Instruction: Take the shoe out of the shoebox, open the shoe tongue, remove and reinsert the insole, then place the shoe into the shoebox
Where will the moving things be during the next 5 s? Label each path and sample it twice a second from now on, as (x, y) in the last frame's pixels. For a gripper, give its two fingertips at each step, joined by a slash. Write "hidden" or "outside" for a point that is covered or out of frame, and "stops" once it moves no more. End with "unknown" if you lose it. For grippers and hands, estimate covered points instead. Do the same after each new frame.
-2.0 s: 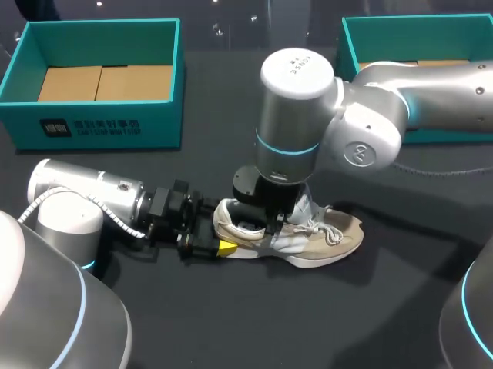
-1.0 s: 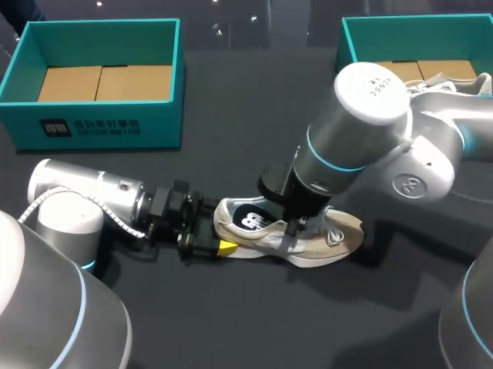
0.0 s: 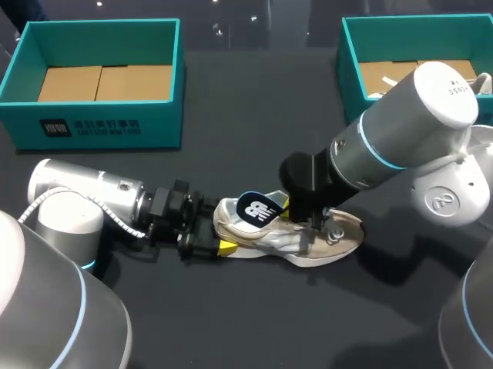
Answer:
black and blue insole: (288, 227) (277, 224) (271, 221) (265, 219) (261, 217) (260, 217) (260, 217) (260, 217) (257, 214) (242, 208) (230, 198)
robot's right gripper: (285, 219)/(285, 217) (271, 216)/(271, 214) (257, 216)/(257, 214) (252, 216)/(251, 205) (261, 216)/(260, 201) (258, 211)/(256, 197) (251, 217)/(248, 206) (245, 219)/(242, 212) (240, 218)/(239, 217) (224, 210)/(224, 209) (212, 201)/(212, 199)

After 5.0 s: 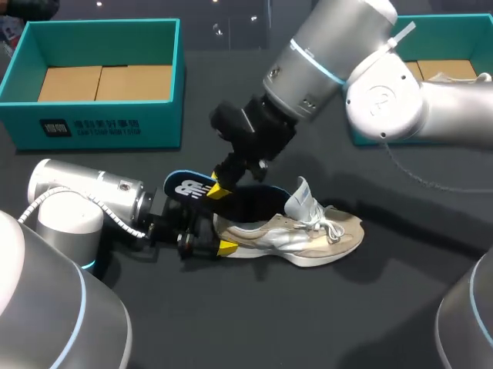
black and blue insole: (230, 198) (218, 171) (224, 159) (241, 157) (267, 164) (281, 167) (293, 170) (303, 175) (311, 179) stops
robot's left gripper: (241, 218)/(237, 247) (241, 218)/(237, 247) (241, 218)/(237, 247) (241, 218)/(237, 247) (241, 218)/(237, 247) (241, 218)/(237, 247) (241, 218)/(237, 247) (241, 218)/(237, 247) (240, 217)/(235, 249) (231, 216)/(226, 248) (217, 210)/(212, 244)
robot's right gripper: (212, 201)/(212, 199) (197, 169)/(197, 167) (207, 161)/(207, 160) (224, 144)/(224, 142) (255, 150)/(255, 149) (266, 146)/(266, 145) (293, 151)/(293, 150) (304, 156)/(303, 155) stops

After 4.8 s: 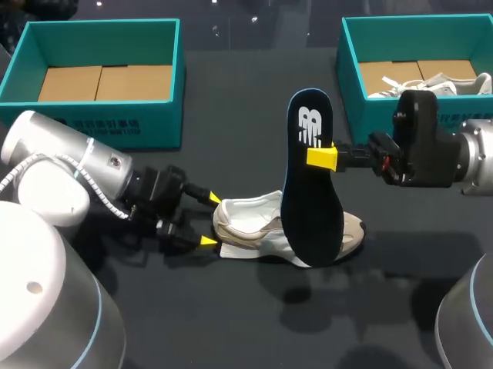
robot's left gripper: (221, 210)/(215, 244) (217, 210)/(212, 245) (212, 207)/(210, 241) (212, 205)/(209, 242) (216, 201)/(210, 237) (220, 202)/(215, 238) (228, 192)/(222, 229) (244, 177)/(239, 214) (261, 179)/(259, 212) (273, 189)/(272, 213) (278, 200)/(277, 215)

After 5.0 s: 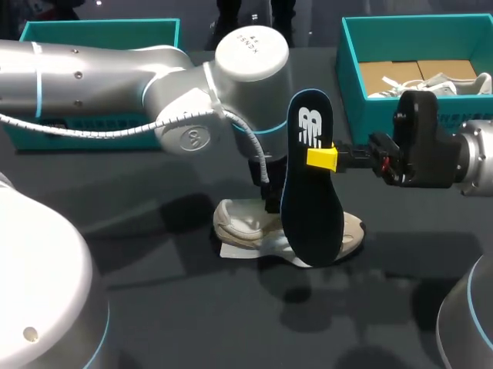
beige and white sneaker: (287, 231) (288, 230) (275, 220) (263, 212) (251, 204) (250, 209) (254, 221) (257, 228) (267, 228) (269, 231) (269, 232)
robot's left gripper: (278, 200)/(277, 215) (279, 210)/(279, 211) (270, 203)/(270, 204) (263, 194)/(263, 195) (254, 187)/(253, 187) (255, 192)/(254, 192) (261, 204)/(260, 204) (265, 214)/(264, 214) (273, 215)/(272, 215) (279, 221)/(277, 221) (296, 217)/(276, 217)

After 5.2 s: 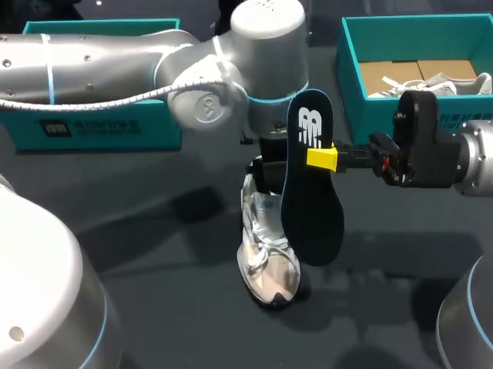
black and blue insole: (312, 179) (312, 179) (312, 179) (312, 179) (314, 178) (330, 170) (354, 158) (355, 149) (353, 141) (347, 137) (337, 137)
robot's left gripper: (306, 204)/(273, 207) (311, 178)/(270, 195) (314, 158)/(280, 183) (314, 139)/(287, 165) (306, 134)/(285, 163) (294, 121)/(278, 151) (278, 115)/(266, 145) (269, 113)/(259, 144) (275, 115)/(266, 146) (276, 114)/(267, 145) (290, 117)/(280, 146)
robot's right gripper: (306, 158)/(305, 157) (306, 158)/(305, 157) (306, 158)/(305, 157) (306, 158)/(305, 157) (306, 158)/(305, 157) (330, 147)/(329, 146) (353, 124)/(352, 125) (354, 118)/(353, 119) (341, 105)/(340, 107) (337, 104)/(336, 106) (319, 104)/(319, 106)

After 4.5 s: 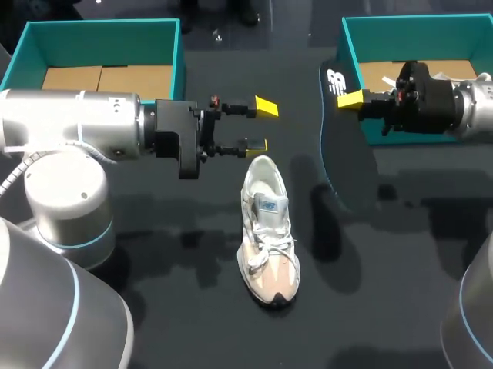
black and blue insole: (347, 137) (337, 137) (328, 137) (318, 137) (317, 138) (316, 138) (315, 140) (305, 134) (282, 141) (258, 148) (253, 141)
robot's left gripper: (276, 114)/(267, 145) (290, 117)/(280, 146) (299, 122)/(292, 139) (306, 123)/(301, 135) (310, 123)/(306, 132) (313, 126)/(310, 131) (314, 128)/(313, 130) (305, 124)/(305, 126) (274, 125)/(273, 127) (254, 136)/(254, 139) (251, 137)/(251, 140)
robot's right gripper: (337, 104)/(336, 106) (319, 104)/(319, 106) (309, 107)/(309, 109) (305, 107)/(305, 109) (303, 108)/(303, 110) (302, 109)/(302, 111) (302, 109)/(302, 111) (307, 100)/(305, 122) (327, 102)/(322, 139) (331, 105)/(325, 141) (331, 105)/(325, 141)

